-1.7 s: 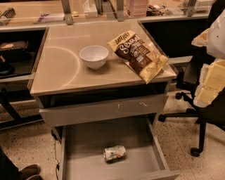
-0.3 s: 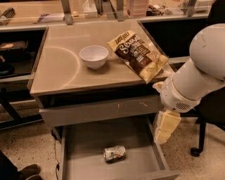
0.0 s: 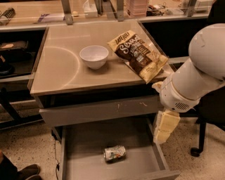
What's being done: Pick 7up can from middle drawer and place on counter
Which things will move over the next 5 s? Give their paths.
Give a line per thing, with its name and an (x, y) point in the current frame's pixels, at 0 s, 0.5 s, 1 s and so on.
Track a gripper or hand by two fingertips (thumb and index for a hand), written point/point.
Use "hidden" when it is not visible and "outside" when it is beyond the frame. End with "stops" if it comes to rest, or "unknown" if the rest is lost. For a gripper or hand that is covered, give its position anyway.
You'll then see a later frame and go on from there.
robot gripper with yellow fingers: (157, 142)/(152, 86) (147, 154)/(146, 104) (140, 160)/(142, 115) (134, 162)/(137, 120) (129, 162)/(131, 122) (123, 162)/(125, 123) (120, 162)/(121, 124) (119, 163)/(120, 127) (118, 166)/(119, 130) (117, 168)/(117, 134) (115, 169)/(116, 136)
human hand: outside (1, 147)/(7, 133) outside outside outside outside outside outside outside (0, 137)/(1, 127) (0, 136)/(1, 126)

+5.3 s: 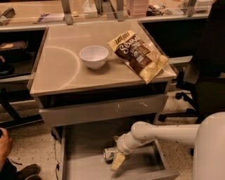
7up can: (115, 153) (114, 153) (114, 154) (113, 155) (113, 155) (113, 154) (112, 148) (110, 144) (108, 139) (105, 135) (99, 130)
robot gripper with yellow fingers: (114, 170)/(114, 137) (112, 170)/(113, 140) (111, 168)/(111, 142) (110, 164)/(110, 147) (109, 163)/(110, 147) (109, 162)/(110, 146) (108, 156)/(109, 141) (105, 152)/(107, 136) (103, 148)/(105, 132) (100, 144)/(102, 128) (93, 140)/(96, 123)

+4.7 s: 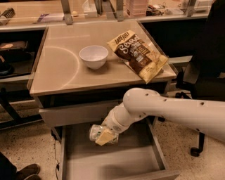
7up can: (104, 134) (97, 128) (92, 119) (87, 107) (82, 95) (76, 84) (75, 81) (72, 73) (69, 69) (65, 68) (60, 69)
robot gripper with yellow fingers: (98, 144)/(100, 127) (91, 139)/(94, 121) (85, 129)/(88, 112) (80, 118)/(84, 100) (75, 107)/(79, 89) (70, 96)/(74, 78) (69, 92)/(73, 75) (66, 84)/(70, 67) (63, 79)/(67, 63) (59, 76)/(64, 62) (54, 77)/(58, 63)

